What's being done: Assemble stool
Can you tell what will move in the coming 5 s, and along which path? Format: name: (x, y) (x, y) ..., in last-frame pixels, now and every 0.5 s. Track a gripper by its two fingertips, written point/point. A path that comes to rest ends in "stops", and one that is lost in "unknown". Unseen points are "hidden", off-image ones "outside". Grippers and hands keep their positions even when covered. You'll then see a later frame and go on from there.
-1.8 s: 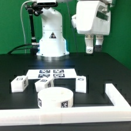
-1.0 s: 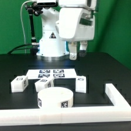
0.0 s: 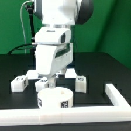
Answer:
round white stool seat: (55, 99) (55, 99) (55, 99) (55, 99) (48, 99) (53, 101) (61, 101) (76, 101) (92, 101) (97, 102) (97, 102)
gripper: (54, 86)/(61, 80) (54, 94)/(61, 87) (55, 94)/(60, 87) (56, 97)/(61, 90) (57, 95)/(60, 91) (58, 93)/(59, 93) (58, 93)/(59, 93) (75, 92)/(75, 92) (92, 93)/(92, 92) (96, 94)/(96, 94) (96, 89)/(96, 85)

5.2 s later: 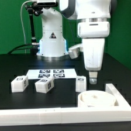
gripper: (94, 84)/(94, 79) (76, 79)/(80, 75) (75, 79)/(82, 75) (72, 79)/(90, 75) (69, 79)/(91, 76) (71, 79)/(93, 77) (73, 82)/(94, 80) (72, 82)/(93, 80) (70, 81)/(90, 79) (70, 79)/(90, 78) (70, 82)/(91, 81)

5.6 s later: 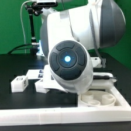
white stool leg with tags: hidden hidden hidden hidden hidden (94, 63) (100, 61) (106, 66) (110, 67) (111, 67) (112, 69)
gripper: (70, 87)/(90, 87) (71, 88)/(89, 88) (76, 89)/(85, 88) (78, 83)/(88, 83) (84, 69)/(94, 68) (88, 67)/(99, 65) (94, 58)/(106, 56) (99, 58)/(112, 56) (103, 59)/(115, 57) (105, 58)/(118, 56) (106, 59)/(118, 58)

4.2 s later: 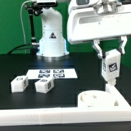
white stool leg with tags: (111, 67) (111, 68) (112, 69) (110, 71) (109, 75) (109, 78) (111, 79) (111, 80) (111, 82) (110, 84) (110, 85)
gripper: (105, 57)/(118, 56) (104, 59)/(116, 57) (106, 59)/(118, 58) (109, 61)/(120, 61) (107, 63)/(118, 62) (107, 66)/(117, 66) (110, 68)/(119, 68) (109, 70)/(119, 69) (108, 72)/(118, 71) (108, 74)/(117, 73) (105, 74)/(120, 73)

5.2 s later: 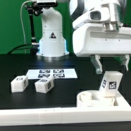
gripper: (104, 73)/(122, 72) (104, 63)/(123, 63) (103, 65)/(122, 64) (102, 64)/(120, 62) (101, 67)/(115, 63) (106, 68)/(110, 61) (110, 70)/(106, 61) (114, 75)/(108, 65) (114, 81)/(107, 70) (112, 82)/(107, 73) (110, 80)/(108, 74)

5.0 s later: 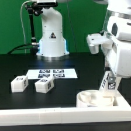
round white stool seat: (95, 102) (92, 101) (92, 101) (91, 101) (90, 99) (91, 97) (92, 96) (94, 95) (94, 96) (95, 97) (95, 98)
white stool leg with tags: (110, 85) (108, 85) (107, 85) (105, 85) (104, 85) (104, 85) (105, 85) (105, 85) (105, 85) (104, 85) (104, 86)
gripper: (110, 80)/(108, 74) (106, 80)/(108, 74) (102, 80)/(108, 76) (98, 81)/(109, 79) (98, 80)/(110, 80) (99, 80)/(112, 82) (102, 80)/(113, 84) (105, 79)/(114, 85) (107, 80)/(114, 86) (106, 73)/(118, 82) (105, 70)/(119, 78)

